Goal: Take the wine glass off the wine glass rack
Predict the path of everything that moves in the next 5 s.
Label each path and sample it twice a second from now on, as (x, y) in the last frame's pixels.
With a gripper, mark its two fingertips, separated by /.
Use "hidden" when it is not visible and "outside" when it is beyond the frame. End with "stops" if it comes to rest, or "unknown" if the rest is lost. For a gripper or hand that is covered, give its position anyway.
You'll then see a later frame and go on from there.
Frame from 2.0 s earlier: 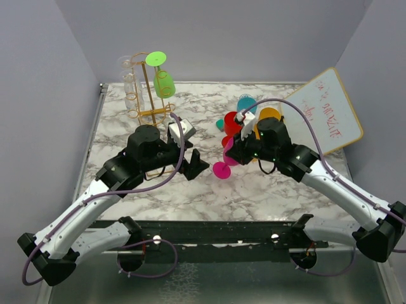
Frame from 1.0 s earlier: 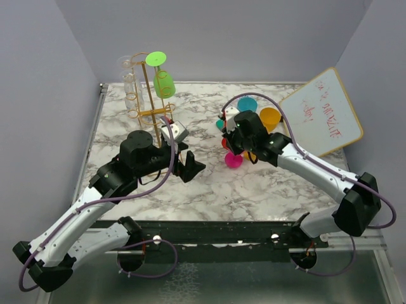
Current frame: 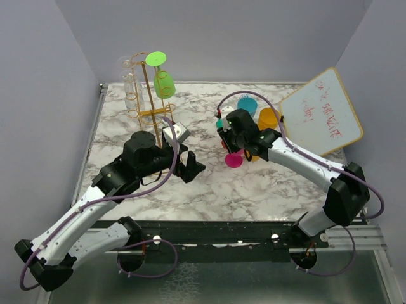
green wine glass: (162, 76) (162, 76) (162, 76) (162, 76) (162, 76) (162, 76) (162, 76) (162, 76) (162, 76) (164, 78) (181, 82)
gold wire glass rack: (155, 116) (155, 116) (155, 116) (155, 116) (155, 116) (155, 116) (155, 116) (155, 116) (155, 116) (157, 116) (166, 118)
clear wine glass: (133, 94) (133, 94) hidden (133, 94) (133, 94) (133, 94) (133, 94) (133, 94) (133, 94) (135, 94) (148, 94)
clear wine glass: (131, 77) (131, 77) hidden (131, 77) (131, 77) (131, 77) (131, 77) (131, 77) (131, 77) (134, 77) (150, 78)
robot's left gripper: (189, 149)/(206, 167) (199, 138)/(214, 157) (170, 77)/(194, 86) (120, 100)/(148, 97) (104, 103)/(126, 96) (123, 107)/(140, 102) (132, 105)/(145, 102) (137, 105)/(146, 103) (141, 104)/(145, 103) (143, 105)/(146, 105) (151, 109)/(154, 109)
robot's right gripper: (226, 145)/(231, 141) (221, 138)/(231, 133) (213, 124)/(224, 122) (203, 110)/(215, 109) (203, 110)/(215, 108) (204, 109)/(215, 108) (205, 111)/(216, 109) (205, 111)/(216, 110) (205, 110)/(217, 108) (207, 96)/(218, 95) (210, 89)/(220, 90)

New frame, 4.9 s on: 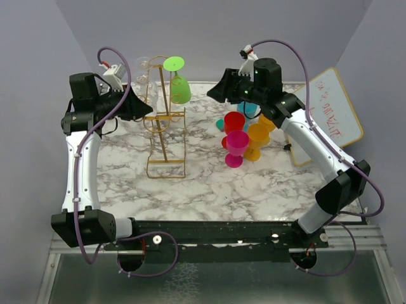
green wine glass: (178, 81) (190, 85) (194, 85) (194, 85) (194, 83) (194, 73) (198, 69) (202, 68) (205, 70) (207, 70) (209, 71)
gold wire glass rack: (165, 118) (171, 120) (173, 120) (173, 119) (173, 118) (173, 115) (174, 112) stops
clear wine glass: (147, 94) (155, 95) (158, 95) (159, 94) (159, 93) (161, 88) (163, 84) (165, 83) stops
clear wine glass: (148, 78) (160, 79) (163, 79) (165, 78) (165, 77) (166, 73) (170, 70) (173, 69) (175, 69) stops
robot's left gripper: (150, 108)/(152, 108) (155, 109)/(157, 110) (156, 107)/(158, 108) (156, 106)/(158, 107) (156, 106)/(158, 107) (155, 98)/(157, 99) (156, 95)/(158, 97) (152, 92)/(157, 96) (145, 90)/(158, 97) (137, 85)/(153, 92) (130, 74)/(149, 82)
robot's right gripper: (209, 93)/(219, 92) (208, 76)/(215, 80) (201, 62)/(206, 67) (198, 63)/(201, 68) (197, 67)/(198, 68) (198, 64)/(198, 64) (203, 58)/(203, 58) (208, 57)/(208, 57) (211, 60)/(211, 60) (214, 60)/(214, 60) (216, 60)/(216, 60)

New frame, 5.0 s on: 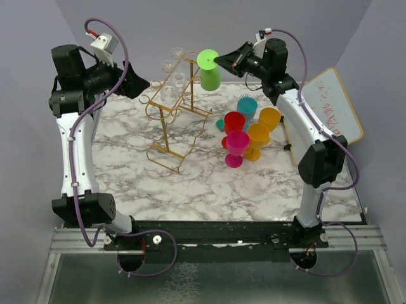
green wine glass: (209, 71) (209, 73) (210, 78) (217, 82) (232, 89) (228, 108) (227, 109) (226, 112) (215, 133) (218, 141) (224, 145)
robot's left gripper: (130, 74)/(149, 82) (133, 75)/(151, 83) (135, 76)/(152, 82) (145, 71)/(158, 79) (199, 81)/(209, 90) (222, 101)/(228, 108) (226, 109)/(228, 112) (227, 116)/(227, 116) (212, 149)/(212, 149) (206, 164)/(206, 164) (208, 168)/(208, 168)
robot's right gripper: (216, 60)/(216, 60) (216, 62)/(216, 62) (217, 66)/(217, 66) (223, 69)/(223, 69) (238, 86)/(238, 86) (238, 110)/(238, 110) (238, 113)/(238, 113) (237, 115)/(238, 113) (231, 110)/(232, 107) (235, 122)/(230, 121) (239, 127)/(237, 126)

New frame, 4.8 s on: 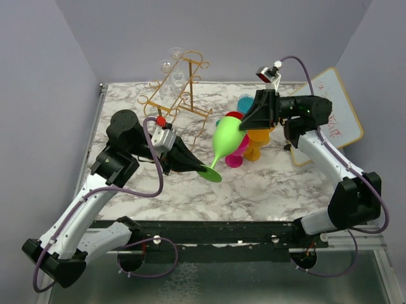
green wine glass: (223, 145) (224, 144) (225, 142) (232, 150) (241, 161) (243, 165) (246, 165) (255, 164) stops
robot's left gripper: (207, 168)/(207, 168) (208, 170)/(207, 171) (209, 152)/(207, 168) (208, 126)/(211, 154) (199, 112)/(210, 137) (182, 95)/(201, 110) (160, 86)/(182, 94) (155, 86)/(178, 93) (154, 86)/(177, 94) (153, 85)/(176, 93) (131, 66)/(153, 69)
robot's right gripper: (239, 127)/(236, 126) (238, 127)/(238, 127) (239, 126)/(239, 126) (233, 143)/(233, 143) (248, 153)/(248, 153) (244, 165)/(244, 165) (244, 165)/(244, 164) (251, 162)/(251, 162) (251, 161)/(254, 159) (247, 153)/(260, 144) (236, 139)/(250, 131)

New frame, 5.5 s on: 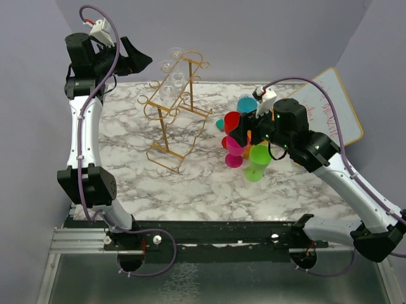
clear wine glass: (167, 83) (167, 83) (167, 83) (167, 83) (168, 81) (165, 78) (160, 73) (148, 67) (138, 62) (159, 72) (202, 95)
robot's left gripper: (134, 60)/(150, 58) (146, 58)/(155, 54) (156, 60)/(161, 57) (161, 63)/(164, 62) (163, 64)/(163, 64) (162, 61)/(162, 61) (158, 60)/(158, 60) (147, 54)/(147, 54) (133, 47)/(133, 47) (150, 64)/(150, 64) (196, 89)/(196, 89)
robot's right gripper: (231, 132)/(245, 125) (233, 131)/(248, 125) (233, 131)/(249, 126) (231, 136)/(246, 130) (232, 136)/(247, 131) (232, 137)/(247, 131) (232, 137)/(247, 131) (232, 137)/(247, 131) (228, 132)/(244, 128) (224, 122)/(236, 119) (220, 107)/(226, 100)

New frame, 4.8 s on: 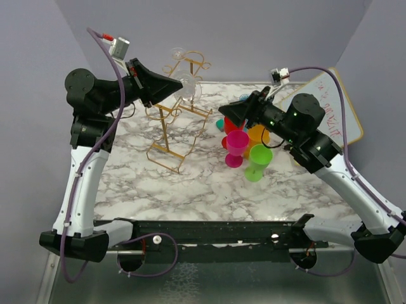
clear wine glass: (188, 87) (214, 101) (216, 103) (216, 109) (216, 121) (217, 134) (221, 143) (227, 147) stops
robot's left gripper: (181, 81)/(181, 81) (211, 97)/(211, 97) (212, 100)/(213, 104) (211, 118)/(211, 118) (209, 132)/(209, 133) (201, 158)/(201, 158) (199, 168)/(198, 168) (203, 171)/(203, 171) (204, 172)/(203, 172) (207, 162)/(204, 173) (209, 153)/(203, 176)
robot's right gripper: (220, 107)/(228, 104) (220, 107)/(223, 103) (222, 107)/(222, 107) (221, 113)/(221, 113) (223, 112)/(234, 103) (237, 112)/(240, 111) (246, 128)/(239, 121) (245, 130)/(240, 128) (243, 131)/(243, 131) (244, 133)/(243, 132) (241, 136)/(241, 136)

